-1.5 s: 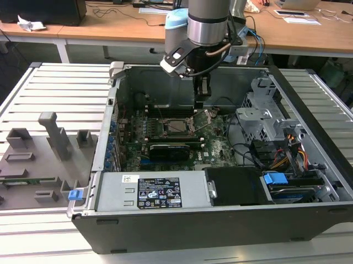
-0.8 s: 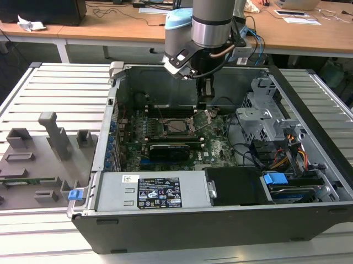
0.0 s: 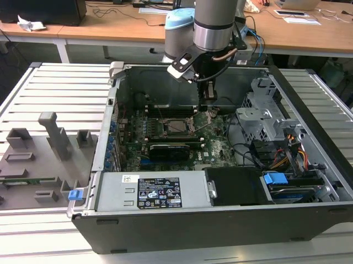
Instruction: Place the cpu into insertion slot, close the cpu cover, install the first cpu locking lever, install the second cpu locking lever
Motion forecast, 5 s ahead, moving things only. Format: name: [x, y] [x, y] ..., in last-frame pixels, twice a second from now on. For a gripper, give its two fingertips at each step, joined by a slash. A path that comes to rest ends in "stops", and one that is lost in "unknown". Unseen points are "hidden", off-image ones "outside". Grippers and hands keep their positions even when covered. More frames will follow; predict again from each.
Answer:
gripper: [202, 111]/[202, 111] [203, 112]/[203, 112] [204, 113]/[204, 113] [207, 114]/[207, 113] [211, 114]/[211, 114] [214, 114]/[214, 114] [216, 115]/[216, 115] [216, 116]/[216, 116] [214, 116]/[214, 116] [211, 116]/[211, 116] [208, 116]/[208, 116]

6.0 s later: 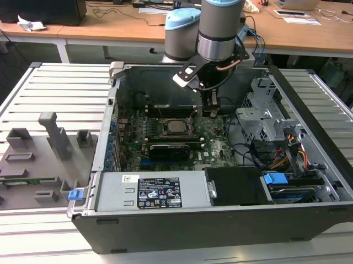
gripper: [206, 116]/[206, 116] [205, 116]/[205, 116] [204, 116]/[204, 116] [204, 116]/[203, 116] [203, 116]/[203, 116] [202, 116]/[202, 116] [201, 116]/[201, 116] [200, 116]/[200, 116] stops

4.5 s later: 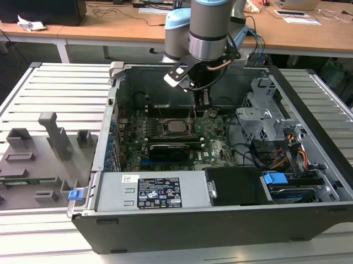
metal CPU socket cover: [189, 117] [189, 117] [187, 118] [184, 121] [181, 124] [178, 127] stops
gripper: [199, 116]/[199, 116] [198, 116]/[198, 116] [197, 116]/[197, 116] [196, 116]/[196, 116] [195, 116]/[195, 116] [193, 116]/[193, 116] [192, 116]/[192, 116] [190, 117]/[190, 116] [185, 117]/[185, 116] [182, 117]/[182, 117] [180, 117]/[179, 117]

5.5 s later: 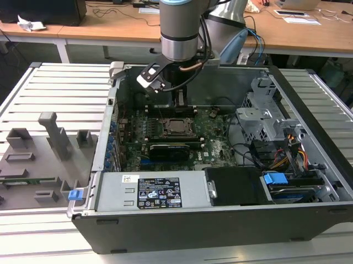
gripper: [178, 117]/[178, 117] [177, 117]/[176, 117] [177, 116]/[177, 115] [177, 112]/[177, 112] stops

